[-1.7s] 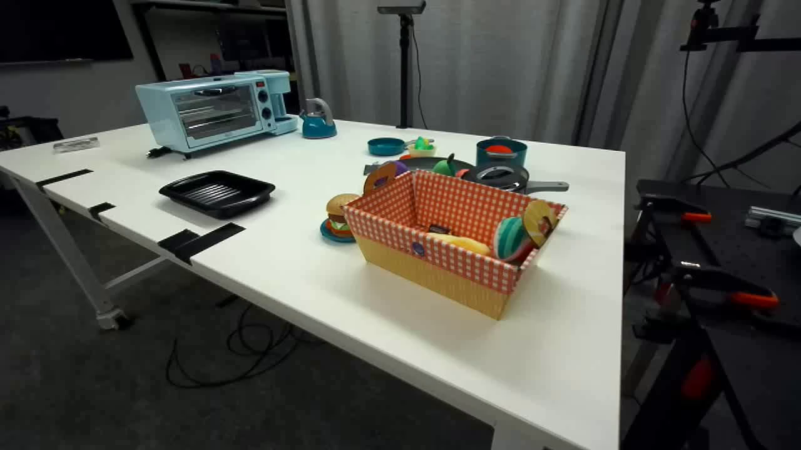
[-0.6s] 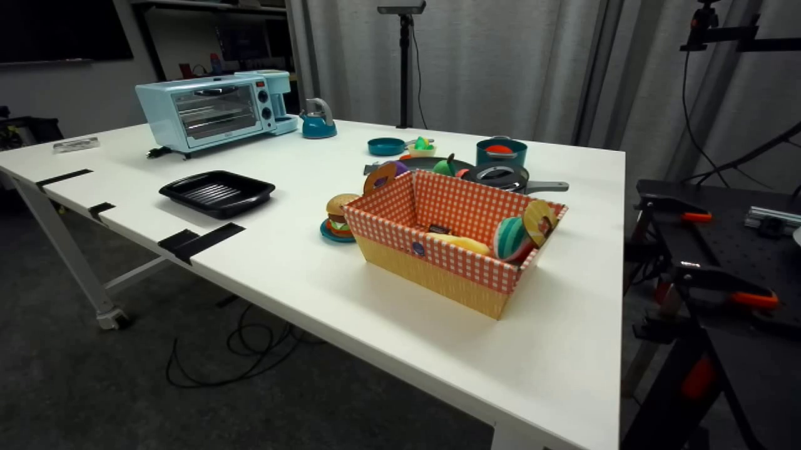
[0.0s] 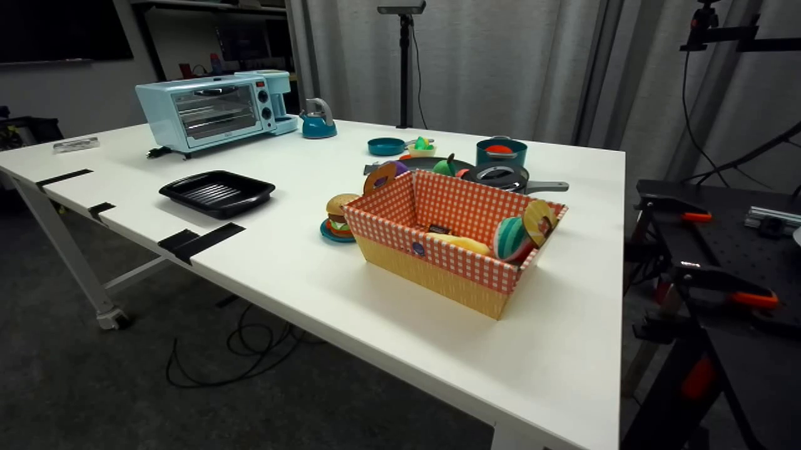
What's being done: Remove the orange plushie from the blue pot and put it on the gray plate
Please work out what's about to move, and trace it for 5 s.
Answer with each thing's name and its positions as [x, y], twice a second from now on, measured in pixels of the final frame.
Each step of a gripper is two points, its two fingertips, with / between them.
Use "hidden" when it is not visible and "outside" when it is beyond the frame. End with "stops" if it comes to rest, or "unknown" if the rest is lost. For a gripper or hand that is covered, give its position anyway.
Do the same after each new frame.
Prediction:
gripper: outside outside [522, 36]/[507, 37] [498, 75]/[477, 80] [502, 92]/[477, 97] [513, 92]/[483, 95] [517, 98]/[485, 100] [515, 103]/[484, 105] [514, 103]/[483, 107] [516, 113]/[484, 117] [516, 123]/[482, 127]

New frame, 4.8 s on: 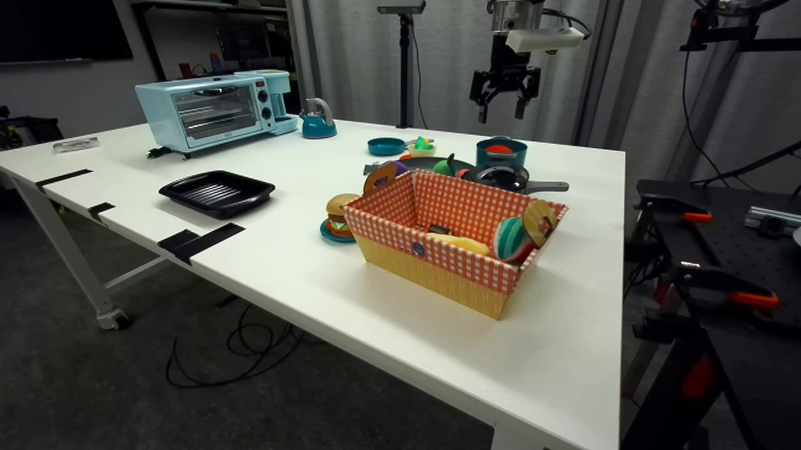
orange plushie: [499, 156] [499, 156] [499, 156] [499, 156] [499, 156] [499, 156] [501, 155] [504, 151] [507, 112] [482, 104] [464, 115]
gripper: [517, 119]/[484, 123] [515, 128]/[480, 131] [521, 135]/[485, 139] [525, 140]/[489, 144] [519, 141]/[484, 145] [506, 151]/[486, 153] [497, 155]/[492, 155] [502, 146]/[498, 147] [506, 103]/[502, 104] [480, 93]/[476, 94] [463, 115]/[459, 117]

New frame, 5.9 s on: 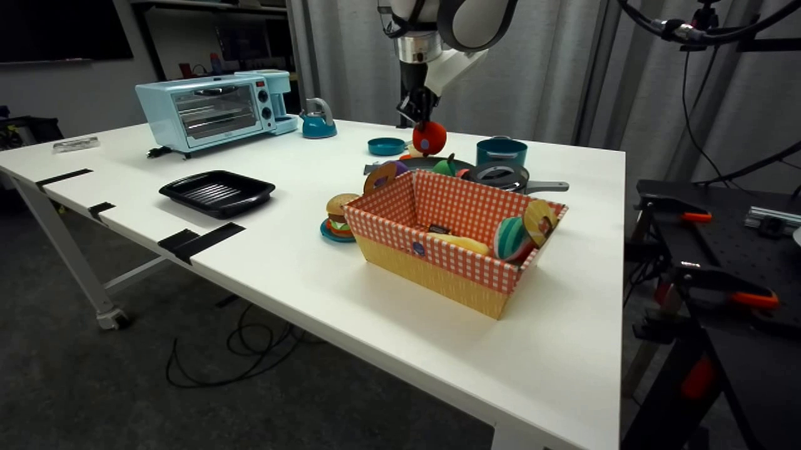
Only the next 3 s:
orange plushie: [429, 138] [427, 145] [425, 153] stops
gripper: [425, 127]/[422, 130] [423, 131]/[412, 140] [437, 121]/[413, 141] [468, 114]/[440, 134] [501, 87]/[471, 104] [547, 73]/[529, 87] [564, 72]/[549, 85]

